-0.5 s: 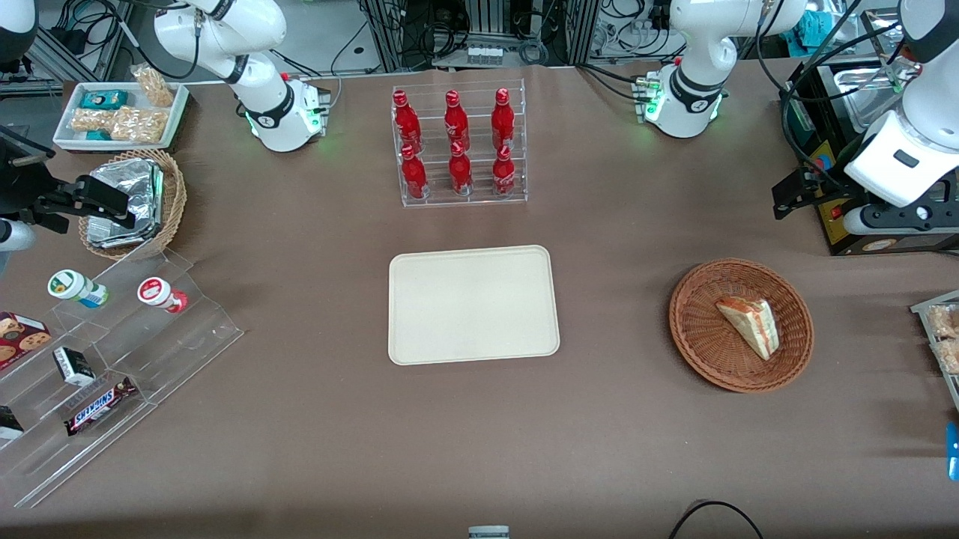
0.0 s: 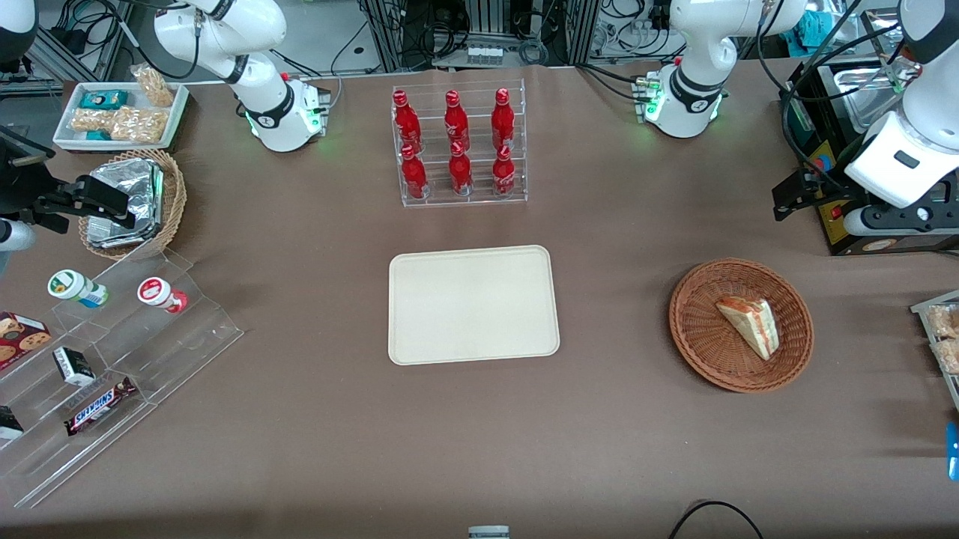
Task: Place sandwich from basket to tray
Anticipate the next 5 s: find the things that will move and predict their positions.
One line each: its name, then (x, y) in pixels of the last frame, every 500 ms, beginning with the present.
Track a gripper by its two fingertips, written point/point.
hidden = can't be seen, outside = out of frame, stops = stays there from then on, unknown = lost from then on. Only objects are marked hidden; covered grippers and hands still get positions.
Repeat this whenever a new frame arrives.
triangular sandwich: (751, 325) (751, 325) (751, 325) (751, 325) (751, 325) (751, 325) (736, 327) (651, 317) (554, 324) (519, 316) (485, 308)
gripper: (779, 216)/(841, 214) (779, 218)/(841, 216) (777, 255)/(832, 250) (764, 294)/(810, 286) (760, 314)/(792, 292) (743, 325)/(764, 299) (738, 315)/(745, 310) (658, 301)/(665, 301) (540, 297)/(546, 296) (482, 284)/(488, 283) (475, 284)/(481, 283)

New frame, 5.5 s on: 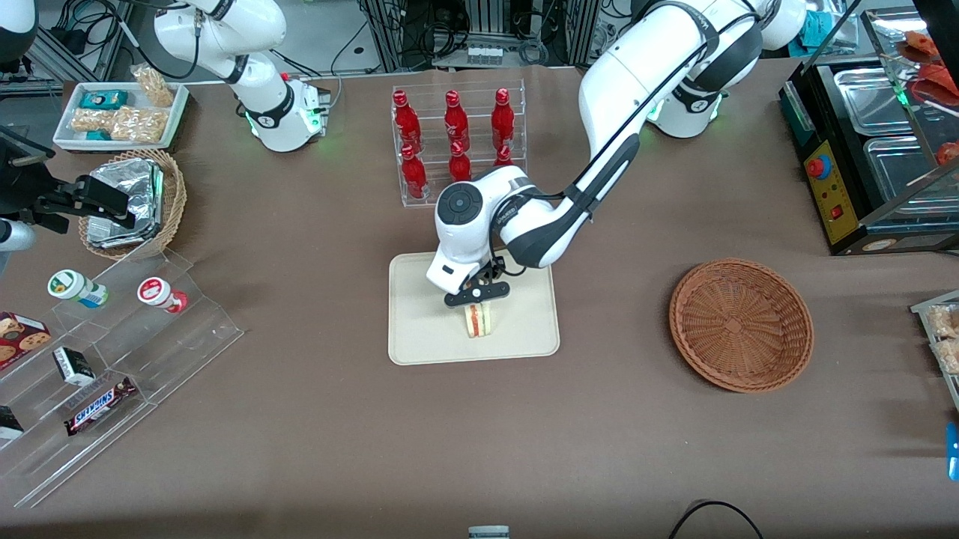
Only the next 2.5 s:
gripper: (463, 288)/(484, 284) (480, 277)/(524, 263) (574, 295)/(619, 275) (656, 262)/(708, 251) (737, 218)/(796, 218) (811, 205)/(877, 207)

